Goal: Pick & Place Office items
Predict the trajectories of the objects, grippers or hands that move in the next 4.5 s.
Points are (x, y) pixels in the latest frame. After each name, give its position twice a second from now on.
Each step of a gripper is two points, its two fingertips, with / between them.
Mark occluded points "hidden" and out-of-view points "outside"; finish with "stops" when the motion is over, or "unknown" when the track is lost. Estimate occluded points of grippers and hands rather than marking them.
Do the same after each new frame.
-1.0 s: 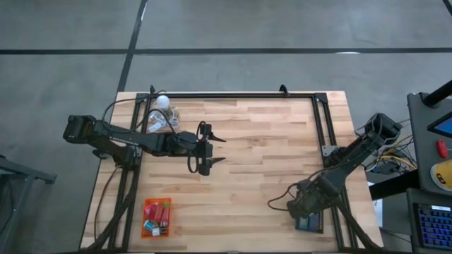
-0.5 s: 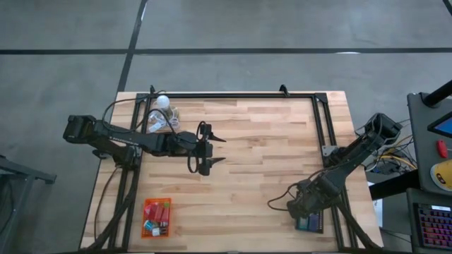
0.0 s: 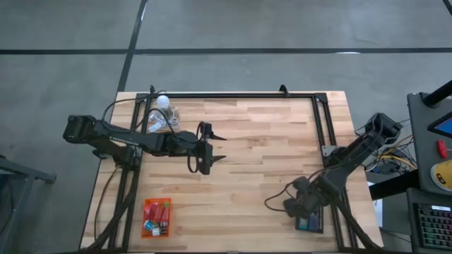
robot's left gripper: (227, 140)/(226, 156) (217, 136)/(216, 153) (194, 126)/(195, 144) (197, 128)/(197, 146) (181, 131)/(182, 149) (180, 136)/(180, 153) (174, 128)/(179, 143) (171, 125)/(178, 138) (174, 132)/(177, 147) (175, 136)/(177, 150)
robot's right gripper: (297, 212)/(309, 208) (269, 194)/(275, 185) (267, 194)/(272, 181) (261, 188)/(265, 173) (259, 204)/(257, 188) (270, 188)/(266, 173) (283, 171)/(280, 160) (289, 170)/(285, 159) (293, 164)/(290, 153) (294, 165)/(291, 153)

